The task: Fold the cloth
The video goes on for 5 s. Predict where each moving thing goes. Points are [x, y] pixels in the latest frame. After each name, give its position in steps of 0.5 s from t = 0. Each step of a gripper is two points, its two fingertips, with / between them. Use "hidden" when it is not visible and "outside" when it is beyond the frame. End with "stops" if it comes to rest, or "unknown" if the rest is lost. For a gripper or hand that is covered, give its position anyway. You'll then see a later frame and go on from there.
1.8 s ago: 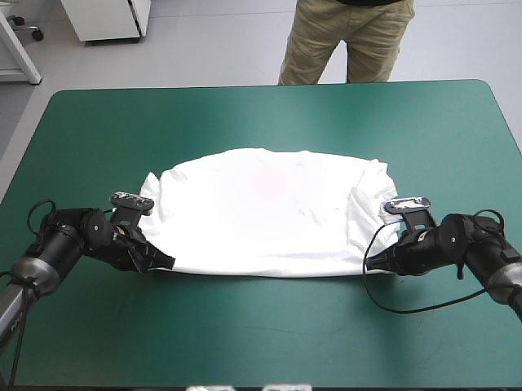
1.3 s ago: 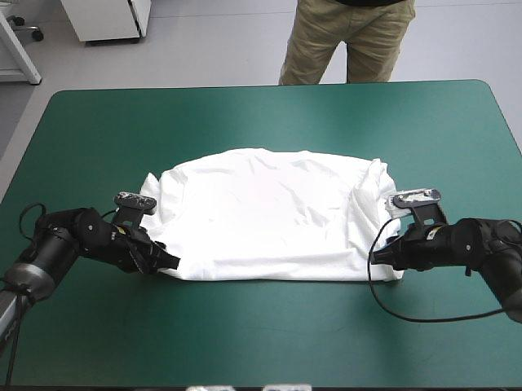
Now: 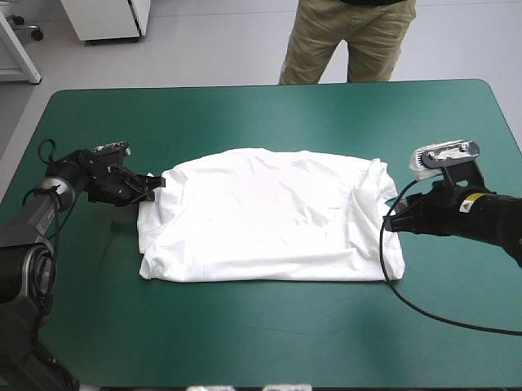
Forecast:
left gripper: [153, 187]/[151, 198] [167, 186]/[164, 190] [172, 181]/[167, 190] [176, 176]/[168, 191] [180, 170]/[169, 193] [178, 171]/[166, 195] [173, 172]/[161, 198] [170, 173]/[157, 200] [167, 175]/[154, 202] [163, 185]/[149, 213] [157, 214]/[144, 241]
right gripper: [410, 204]/[418, 233] [411, 206]/[419, 235] [410, 200]/[417, 228] [409, 192]/[415, 220] [407, 185]/[413, 211] [401, 192]/[407, 216] [393, 202]/[399, 223] [391, 212]/[396, 223] [386, 219]/[389, 222] [369, 223]/[373, 231] [379, 207]/[389, 232]

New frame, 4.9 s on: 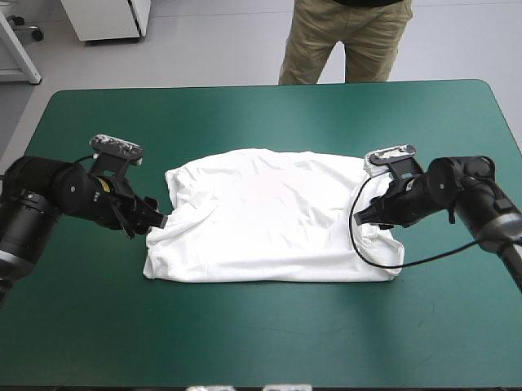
white cloth: [274, 219] [274, 219] [274, 219] [274, 219] [274, 219] [274, 219] [275, 223] [277, 232] [279, 240] [284, 222] [287, 211]
left gripper: [155, 204]/[141, 233] [165, 254]/[155, 276] [157, 261]/[152, 275] [154, 270]/[152, 274] [154, 271]/[152, 275] [154, 271]/[152, 275] [150, 276]/[148, 279] [144, 284]/[142, 287] [140, 273]/[137, 277] [156, 220]/[153, 223] [174, 184]/[170, 192]
right gripper: [375, 204]/[385, 229] [394, 216]/[406, 245] [395, 220]/[407, 249] [396, 221]/[408, 250] [392, 251]/[404, 277] [379, 258]/[389, 280] [387, 273]/[393, 284] [398, 289]/[400, 292] [405, 289]/[408, 292] [396, 236]/[398, 239] [393, 180]/[395, 188]

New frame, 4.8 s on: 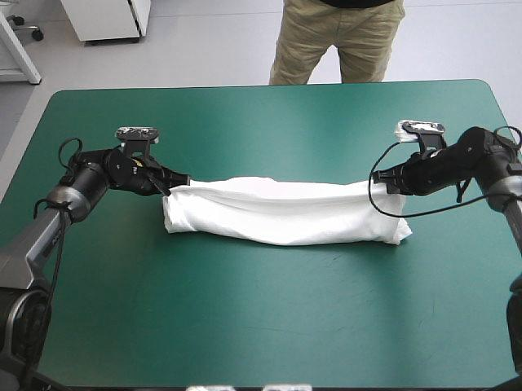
white cloth: [287, 211] [288, 211] [288, 211] [288, 211] [288, 211] [288, 211] [288, 211] [288, 210] [286, 208] [266, 203] [237, 202]
left gripper: [170, 190]/[168, 192] [179, 176]/[172, 192] [214, 189]/[207, 204] [264, 220]/[262, 224] [268, 222]/[265, 226] [268, 222]/[265, 226] [268, 222]/[265, 226] [268, 222]/[265, 226] [262, 219]/[260, 222] [197, 192]/[194, 196] [118, 178]/[116, 182]
right gripper: [391, 190]/[392, 193] [397, 166]/[399, 182] [430, 159]/[433, 182] [474, 167]/[478, 194] [453, 182]/[452, 208] [404, 183]/[404, 208] [391, 193]/[389, 211] [386, 197]/[385, 208] [380, 195]/[381, 199] [334, 170]/[336, 174] [252, 165]/[254, 168]

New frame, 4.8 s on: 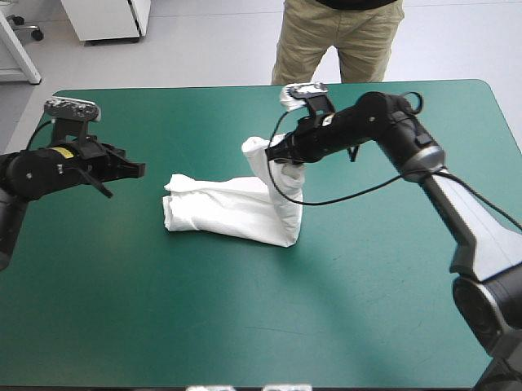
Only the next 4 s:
white cloth: [244, 200] [227, 205] [226, 206] [226, 206] [226, 206] [227, 207] [302, 207] [410, 216] [459, 228]
left gripper: [125, 172]/[122, 176] [109, 185]/[106, 189] [110, 190]/[108, 194] [110, 190]/[108, 194] [112, 189]/[109, 193] [113, 189]/[110, 193] [113, 192]/[111, 196] [115, 196]/[112, 201] [115, 198]/[113, 202]
right gripper: [281, 159]/[284, 162] [210, 174]/[212, 177] [172, 185]/[181, 201] [249, 160]/[258, 177] [268, 184]/[269, 200] [276, 199]/[275, 208] [347, 205]/[348, 209] [452, 219]/[454, 222] [502, 237]/[504, 240]

